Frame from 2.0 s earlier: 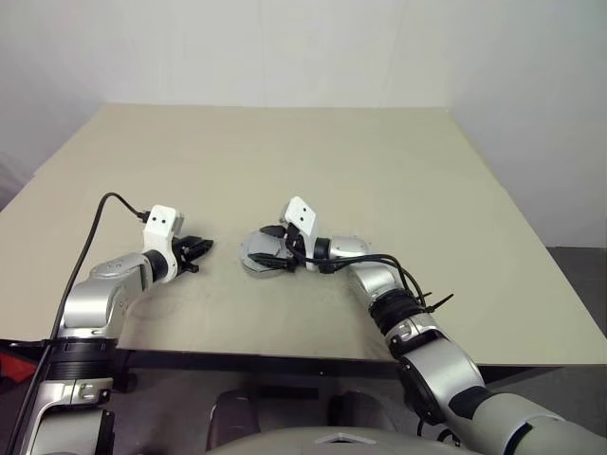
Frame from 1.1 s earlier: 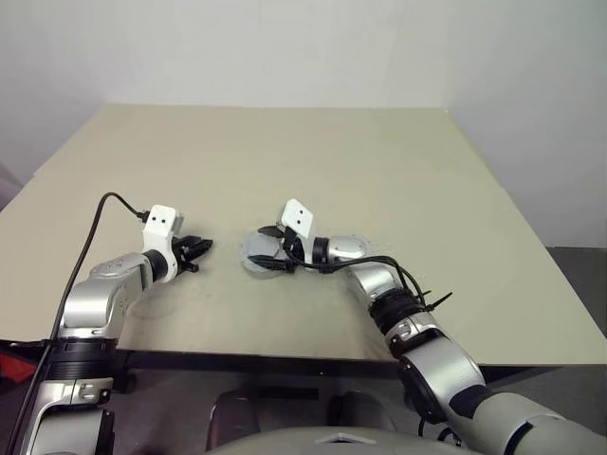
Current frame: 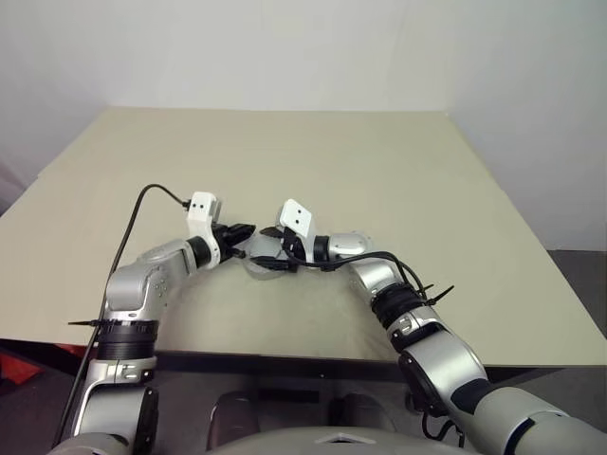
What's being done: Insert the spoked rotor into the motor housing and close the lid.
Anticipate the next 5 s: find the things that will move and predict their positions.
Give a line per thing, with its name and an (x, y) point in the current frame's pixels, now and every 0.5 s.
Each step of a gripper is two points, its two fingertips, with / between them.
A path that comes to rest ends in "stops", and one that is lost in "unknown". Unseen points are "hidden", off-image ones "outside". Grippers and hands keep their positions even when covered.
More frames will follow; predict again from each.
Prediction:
left gripper: (247, 227)/(256, 227) (257, 235)/(264, 237) (264, 241)/(270, 243) (263, 242)/(269, 243) (259, 244)/(265, 242) (259, 244)/(265, 240) (257, 245)/(262, 240) (254, 246)/(258, 241) (251, 247)/(256, 242) (248, 247)/(253, 243) (245, 248)/(250, 243)
right gripper: (259, 231)/(249, 259) (261, 232)/(251, 259) (262, 232)/(251, 260) (261, 233)/(251, 260) (262, 233)/(251, 261) (267, 232)/(254, 264) (279, 236)/(272, 249) (292, 247)/(287, 245) (283, 255)/(274, 249) (274, 263)/(261, 251) (267, 264)/(256, 247)

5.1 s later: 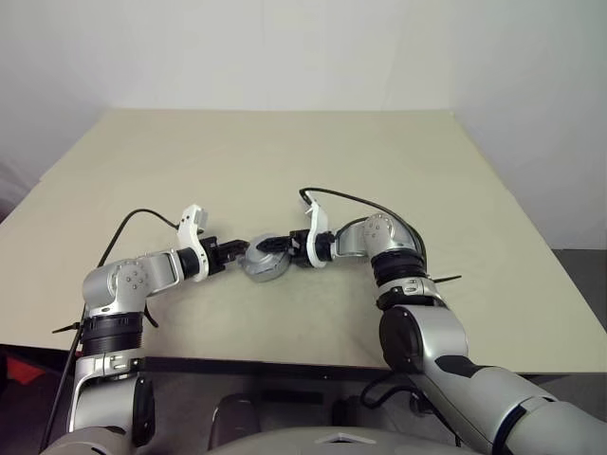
round gray lid: (265, 253) (265, 248) (263, 242) (262, 234) (249, 214) (237, 195) (231, 189) (232, 188) (236, 191) (221, 196) (181, 209)
gray motor housing: (266, 259) (267, 254) (265, 247) (264, 239) (251, 220) (239, 201) (233, 197) (233, 195) (237, 197) (222, 202) (182, 215)
left gripper: (245, 248)/(249, 244) (245, 247)/(249, 243) (230, 244)/(235, 239) (220, 242)/(224, 237) (210, 231)/(213, 219) (200, 219)/(202, 202) (222, 213)/(221, 189) (229, 210)/(227, 183) (226, 210)/(225, 184) (211, 213)/(209, 187) (173, 226)/(168, 201)
right gripper: (266, 264)/(256, 246) (267, 260)/(259, 239) (267, 251)/(259, 230) (267, 243)/(260, 221) (255, 224)/(249, 201) (243, 206)/(237, 182) (237, 201)/(231, 177) (237, 199)/(231, 175) (240, 199)/(230, 169) (250, 195)/(234, 166) (260, 195)/(242, 168)

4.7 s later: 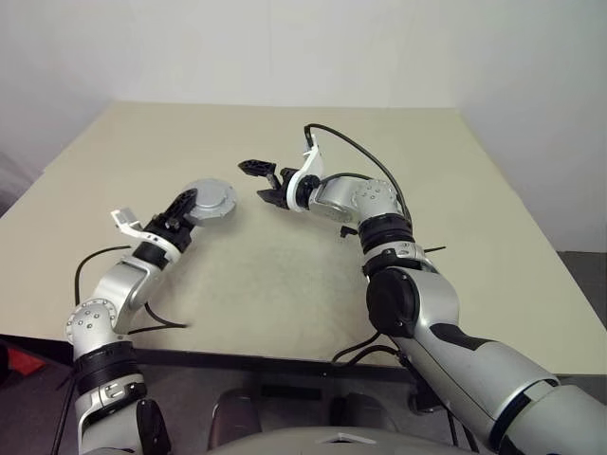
round gray lid: (210, 198) (161, 217) (150, 226) (144, 235) (138, 245) (153, 243) (164, 241) (161, 242) (158, 244) stops
gray motor housing: (211, 204) (162, 223) (152, 232) (147, 241) (141, 249) (156, 248) (165, 246) (162, 247) (159, 249) stops
left gripper: (201, 214)/(197, 189) (154, 234)/(148, 209) (146, 243)/(140, 219) (145, 252)/(138, 228) (143, 262)/(137, 237) (163, 263)/(165, 239) (209, 262)/(217, 245) (240, 248)/(256, 247) (228, 229)/(255, 240) stops
right gripper: (256, 192)/(238, 165) (263, 196)/(245, 170) (265, 202)/(247, 177) (268, 208)/(250, 184) (272, 214)/(252, 191) (284, 219)/(263, 202) (293, 221)/(278, 210) (311, 217)/(304, 224) (330, 220)/(322, 248) (328, 213)/(318, 241) (325, 207)/(315, 233)

